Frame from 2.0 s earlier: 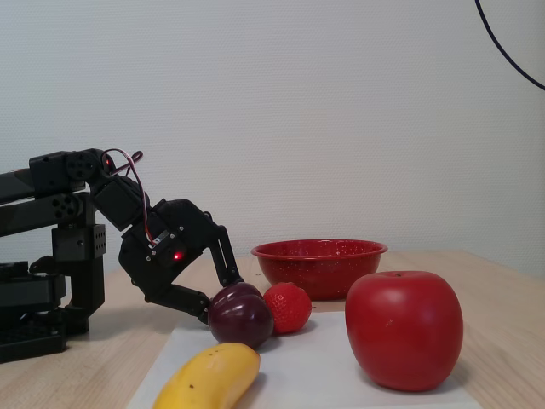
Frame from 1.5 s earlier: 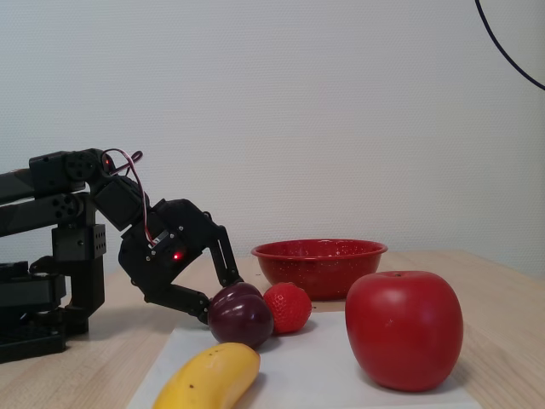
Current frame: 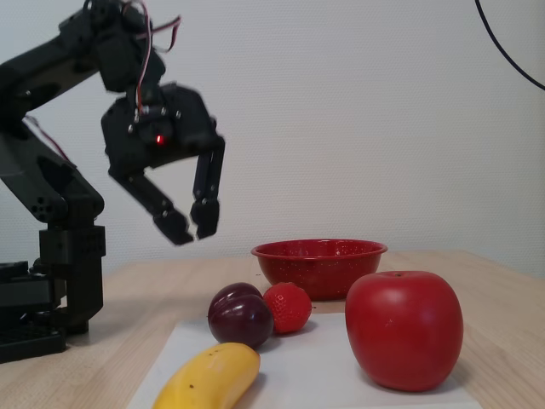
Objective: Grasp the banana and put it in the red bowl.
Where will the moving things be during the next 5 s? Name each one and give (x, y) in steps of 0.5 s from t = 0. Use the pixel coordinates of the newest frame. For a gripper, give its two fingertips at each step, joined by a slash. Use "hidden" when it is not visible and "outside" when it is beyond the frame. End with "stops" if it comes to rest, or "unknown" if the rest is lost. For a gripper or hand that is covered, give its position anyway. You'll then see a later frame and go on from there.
yellow banana: (205, 390) (205, 390) (205, 390) (205, 390) (205, 390) (205, 390) (205, 390) (205, 390) (207, 390) (227, 385) (264, 362)
black robot gripper: (187, 243)/(202, 238) (203, 216)/(218, 210) (201, 230)/(225, 225) (169, 268)/(232, 261) (115, 324)/(256, 314) (118, 369)/(269, 361) (126, 401)/(285, 397) (137, 407)/(294, 407) (153, 407)/(281, 407) (168, 393)/(276, 388) (188, 362)/(282, 350)

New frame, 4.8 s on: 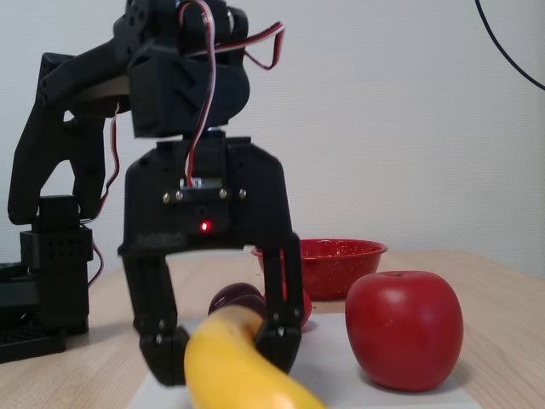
yellow banana: (239, 381) (306, 320) (364, 215) (381, 139) (360, 150) (343, 172) (329, 198) (314, 223) (305, 236) (297, 245) (297, 245)
black robot gripper: (177, 383)/(274, 375) (222, 326)/(308, 310) (284, 250)/(350, 228) (316, 192)/(362, 168) (305, 191)/(341, 171) (292, 206)/(325, 189) (278, 224)/(311, 211) (265, 243)/(297, 233) (281, 206)/(301, 199) (290, 174)/(300, 169) (263, 171)/(275, 165)

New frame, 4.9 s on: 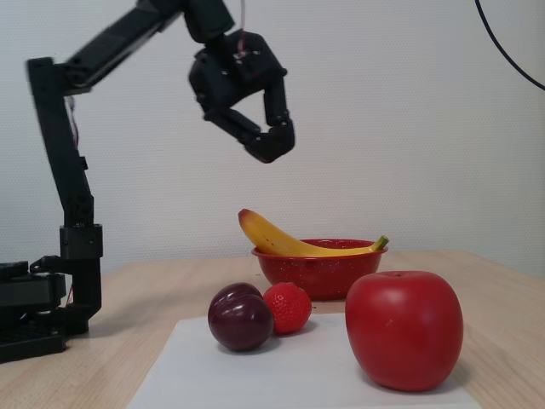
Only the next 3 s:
black robot gripper: (270, 161)/(282, 155) (233, 210)/(245, 203) (233, 260)/(247, 250) (233, 311)/(249, 297) (227, 323)/(241, 309) stops

